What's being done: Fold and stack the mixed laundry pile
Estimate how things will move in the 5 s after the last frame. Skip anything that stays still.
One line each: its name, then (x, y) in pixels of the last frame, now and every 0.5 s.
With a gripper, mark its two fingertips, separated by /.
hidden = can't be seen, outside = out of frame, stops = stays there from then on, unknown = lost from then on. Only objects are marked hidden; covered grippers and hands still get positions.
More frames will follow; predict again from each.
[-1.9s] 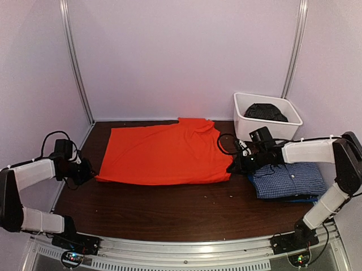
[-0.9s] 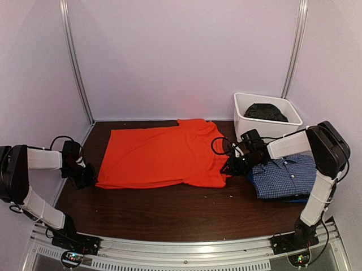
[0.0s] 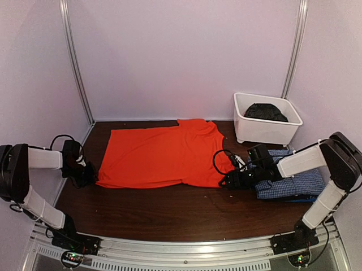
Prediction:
red t-shirt: (166, 156) (166, 157) (167, 164) (167, 161) (167, 158) (169, 156) (168, 155) (168, 155) (167, 155) (163, 155) (162, 155)
robot's left gripper: (98, 180)/(98, 180) (97, 178)/(97, 178) (98, 200)/(99, 199) (95, 191)/(95, 191) (99, 180)/(99, 180) (100, 170)/(100, 170) (102, 172)/(102, 172) (97, 151)/(110, 144) (106, 184)/(116, 180) (93, 179)/(101, 174) (90, 177)/(101, 170)
robot's right gripper: (219, 185)/(226, 186) (221, 184)/(221, 184) (230, 192)/(230, 192) (229, 179)/(229, 179) (224, 160)/(224, 160) (221, 160)/(221, 160) (222, 161)/(222, 161) (222, 146)/(229, 149) (231, 170)/(239, 172) (230, 168)/(237, 168) (217, 179)/(225, 178)

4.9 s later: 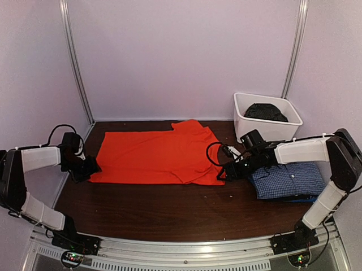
robot's left gripper: (90, 177)/(101, 170) (91, 180)/(101, 174) (88, 180)/(98, 174) (117, 153)/(131, 152) (171, 172)/(180, 173) (185, 178)/(193, 178) (187, 180)/(194, 179) (190, 181)/(196, 180) (192, 179)/(192, 179) (183, 167)/(183, 167) (177, 162)/(177, 162)
robot's right gripper: (217, 178)/(226, 177) (217, 184)/(220, 183) (229, 176)/(229, 176) (223, 175)/(230, 174) (214, 161)/(220, 162) (214, 165)/(220, 165) (214, 166)/(217, 167) (215, 164)/(215, 164) (212, 153)/(212, 153) (207, 150)/(207, 150) (205, 150)/(210, 151)

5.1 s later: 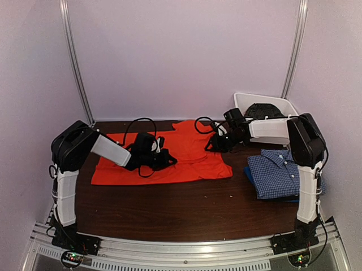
robot's left gripper: (176, 161)/(176, 161) (165, 152)/(171, 150) (194, 149)/(201, 150) (192, 154)/(198, 160) (200, 150)/(202, 158) (205, 156)/(206, 162) (203, 154)/(203, 154) (199, 144)/(200, 147) (203, 157)/(203, 164) (204, 154)/(204, 160) (203, 159)/(203, 160)
robot's right gripper: (206, 149)/(211, 150) (213, 158)/(216, 158) (218, 169)/(220, 170) stops

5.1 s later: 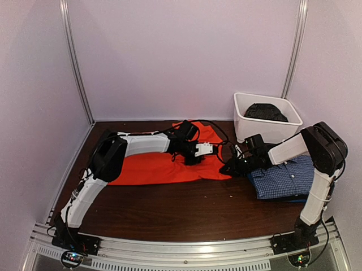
red t-shirt: (163, 155) (163, 155) (163, 155) (163, 155) (162, 155) (164, 156) (166, 159) (167, 163) (167, 163) (167, 163) (164, 169)
robot's left gripper: (203, 159)/(203, 159) (198, 149)/(198, 149) (194, 143)/(194, 143) (187, 134)/(189, 139) (151, 122)/(161, 128) (116, 175)/(125, 175) (103, 183)/(111, 181) (96, 175)/(105, 171) (92, 170)/(100, 166) (113, 173)/(120, 171) (109, 184)/(115, 182)
robot's right gripper: (220, 171)/(221, 171) (220, 171)/(221, 171) (220, 171)/(221, 171) (219, 169)/(222, 171) (218, 154)/(222, 155) (206, 166)/(211, 166) (214, 175)/(218, 175) (212, 165)/(216, 165) (176, 157)/(179, 156) (180, 165)/(184, 163) (184, 179)/(189, 177)

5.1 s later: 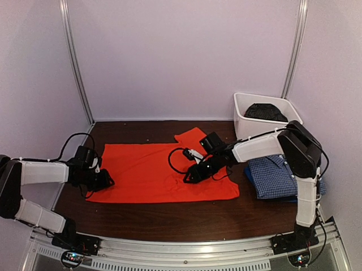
robot's left gripper: (107, 185)/(114, 183) (98, 160)/(111, 157) (100, 141)/(112, 139) (103, 142)/(114, 140) (104, 141)/(115, 139) (103, 143)/(112, 141) (100, 145)/(107, 145) (103, 146)/(107, 146) (107, 145)/(107, 145) (103, 139)/(103, 139) (100, 145)/(100, 145)
robot's right gripper: (185, 180)/(190, 178) (206, 137)/(212, 137) (205, 131)/(211, 130) (205, 139)/(210, 138) (202, 137)/(203, 137) (202, 136)/(202, 136) (203, 136)/(203, 136) (204, 136)/(204, 136) (205, 133)/(205, 133) (206, 126)/(206, 126) (208, 134)/(208, 134)

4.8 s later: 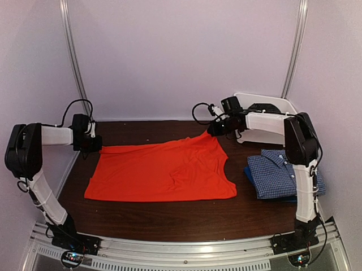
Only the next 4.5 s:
red t-shirt: (161, 171) (160, 174) (160, 177) (160, 178) (160, 178) (160, 178) (160, 178) (160, 178) (160, 179) (161, 182)
robot's left gripper: (101, 147)/(101, 147) (93, 149)/(93, 149) (93, 157)/(93, 157) (93, 163)/(93, 163) (101, 150)/(107, 150) (128, 149)/(133, 150) (128, 149)/(134, 151) (127, 146)/(133, 147) (125, 155)/(130, 157) (124, 157)/(130, 159)
robot's right gripper: (208, 131)/(208, 131) (210, 140)/(210, 140) (210, 152)/(210, 152) (211, 162)/(211, 162) (212, 148)/(218, 148) (209, 150)/(215, 151) (211, 154)/(215, 154) (208, 154)/(208, 154) (212, 185)/(212, 185) (199, 166)/(206, 164)

